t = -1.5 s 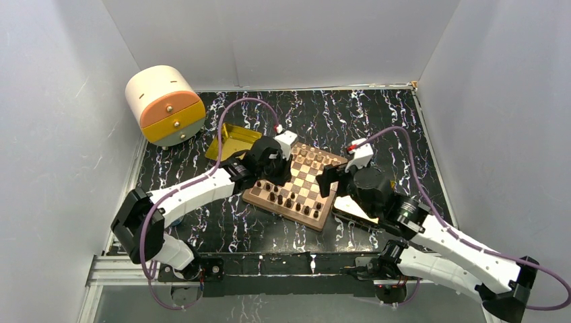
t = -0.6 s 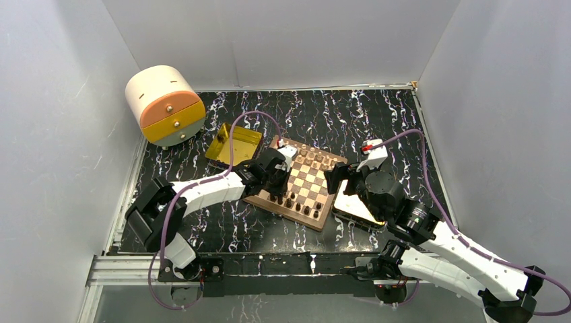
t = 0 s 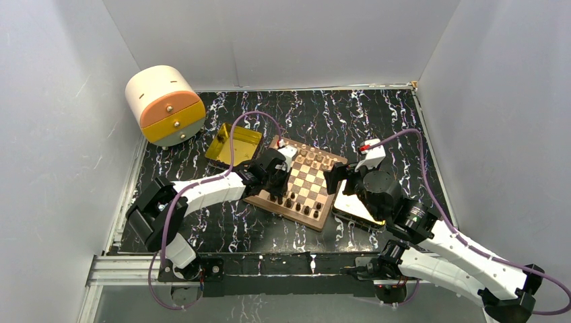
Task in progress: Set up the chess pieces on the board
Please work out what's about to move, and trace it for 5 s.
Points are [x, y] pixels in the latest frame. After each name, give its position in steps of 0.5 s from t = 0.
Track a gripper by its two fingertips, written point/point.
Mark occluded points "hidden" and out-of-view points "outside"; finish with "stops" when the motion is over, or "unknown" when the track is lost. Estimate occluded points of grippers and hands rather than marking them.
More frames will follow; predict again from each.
robot's left gripper: [285, 188]/[287, 189] [284, 188]/[287, 190] [286, 184]/[290, 186] [276, 155]/[282, 158] [227, 139]/[232, 138] [224, 137]/[228, 134] [218, 136]/[222, 134] [218, 136]/[221, 133] [218, 136]/[221, 134] [219, 136]/[221, 135] [222, 139]/[224, 138]
robot's right gripper: [325, 171]/[352, 166] [325, 171]/[351, 166] [323, 172]/[349, 167] [317, 178]/[342, 173] [317, 178]/[342, 173] [316, 177]/[340, 172] stops

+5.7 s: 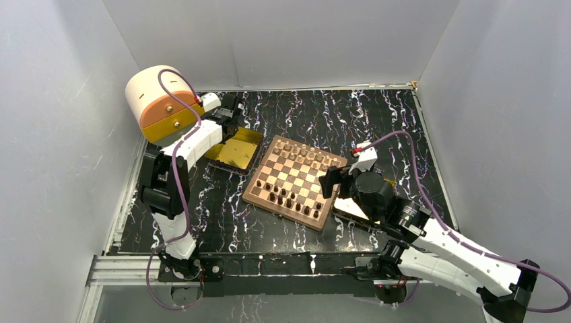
dark chess pawn: hidden hidden hidden hidden hidden hidden hidden hidden hidden [279, 164] [289, 171]
robot's left gripper: [221, 136]/[222, 134] [218, 139]/[221, 137] [220, 142]/[224, 138] [219, 145]/[223, 141] [220, 142]/[222, 141] [221, 142]/[223, 141] [225, 139]/[227, 137] [241, 147]/[244, 146] [253, 148]/[256, 148] [281, 166]/[283, 166] [287, 173]/[289, 173]
robot's right gripper: [321, 177]/[346, 171] [318, 177]/[344, 171] [318, 177]/[343, 171] [318, 177]/[343, 170] [318, 177]/[344, 170] [318, 175]/[343, 169] [317, 176]/[342, 170] [317, 179]/[341, 173] [321, 182]/[345, 177] [317, 187]/[341, 177] [302, 182]/[311, 168]

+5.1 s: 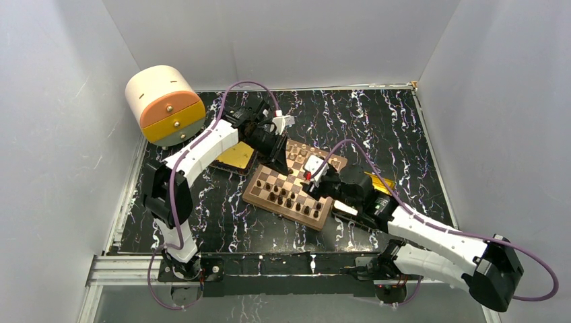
dark chess pawn: [290, 172] hidden hidden hidden [295, 167] [295, 164] [298, 167] [304, 181] [305, 192] [303, 197] [302, 199]
robot's left gripper: [287, 174]/[289, 174] [290, 181]/[291, 181] [291, 181]/[293, 181] [293, 171]/[295, 171] [294, 166]/[296, 167] [294, 160]/[296, 160] [297, 159]/[299, 160] [304, 179]/[306, 180] [304, 190]/[307, 191] [302, 195]/[304, 196] [303, 195]/[305, 196]
robot's right gripper: [300, 182]/[309, 167] [291, 184]/[295, 166] [291, 182]/[291, 176] [292, 173]/[293, 170] [292, 170]/[294, 167] [289, 173]/[297, 162] [302, 186]/[320, 168] [323, 185]/[344, 173] [333, 182]/[354, 172] stops

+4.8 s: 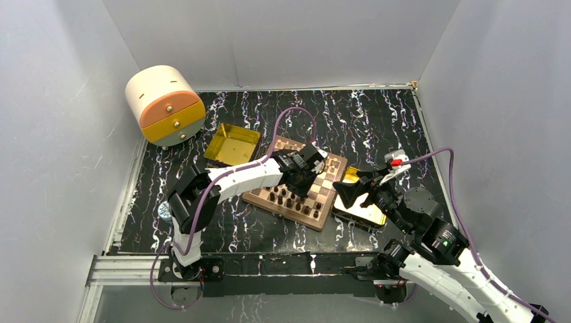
robot's left gripper: [303, 195]/[305, 196] [302, 195]/[304, 197] [302, 195]/[304, 196] [301, 195]/[305, 197] [303, 187]/[309, 190] [245, 139]/[251, 137] [219, 156]/[224, 149] [225, 167]/[230, 160] [228, 168]/[231, 164] [225, 166]/[227, 165] [214, 161]/[215, 160]

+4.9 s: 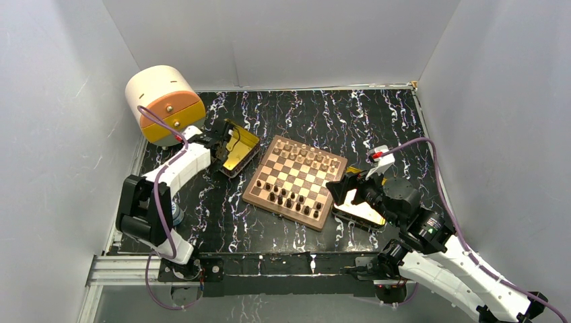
robot's left gripper: [216, 164]/[217, 162] [205, 150]/[207, 149] [211, 142]/[213, 142] [215, 138]/[216, 139] [215, 135]/[217, 135] [219, 141]/[221, 141] [215, 135]/[222, 138] [211, 130]/[220, 129] [223, 141]/[229, 139] stops

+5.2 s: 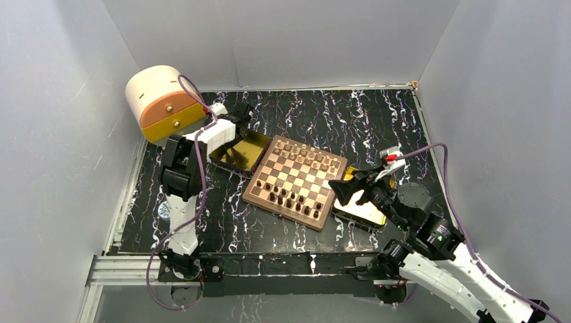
robot's left gripper: [223, 145]/[228, 141] [224, 143]/[227, 141] [226, 146]/[227, 145] [225, 146]/[227, 145] [220, 142]/[226, 138] [221, 143]/[226, 139] [222, 142]/[227, 139] [225, 141]/[227, 139] [226, 144]/[228, 143] [223, 134]/[227, 132] [224, 132]/[229, 131]

